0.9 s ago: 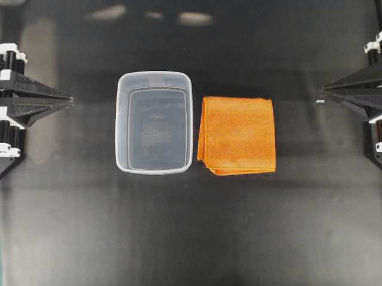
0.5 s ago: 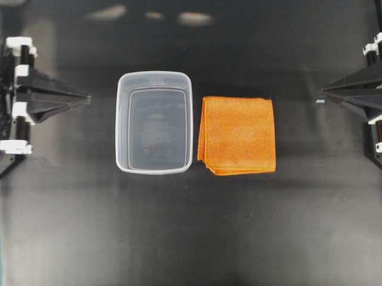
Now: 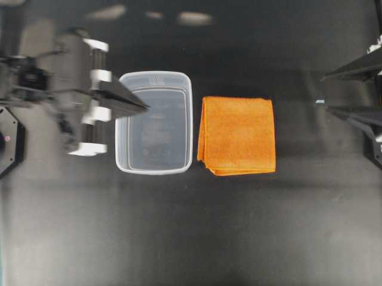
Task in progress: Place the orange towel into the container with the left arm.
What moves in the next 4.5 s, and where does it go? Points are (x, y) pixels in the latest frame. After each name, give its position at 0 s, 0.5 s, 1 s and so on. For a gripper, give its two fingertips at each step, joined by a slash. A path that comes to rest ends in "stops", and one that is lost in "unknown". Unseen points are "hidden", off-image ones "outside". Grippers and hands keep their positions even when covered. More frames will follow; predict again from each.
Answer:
orange towel: (238, 136) (238, 136) (238, 136) (238, 136) (225, 132) (204, 126) (184, 120) (173, 124) (163, 128) (157, 130)
robot's left gripper: (142, 103)/(142, 109) (205, 91)/(204, 137) (252, 111)/(245, 151) (238, 112)/(233, 147) (236, 126)/(233, 144) (248, 126)/(247, 132) (180, 107)/(179, 113) (147, 110)/(146, 116) (152, 95)/(146, 127) unknown
robot's right gripper: (332, 110)/(328, 71) (369, 105)/(363, 53) stops

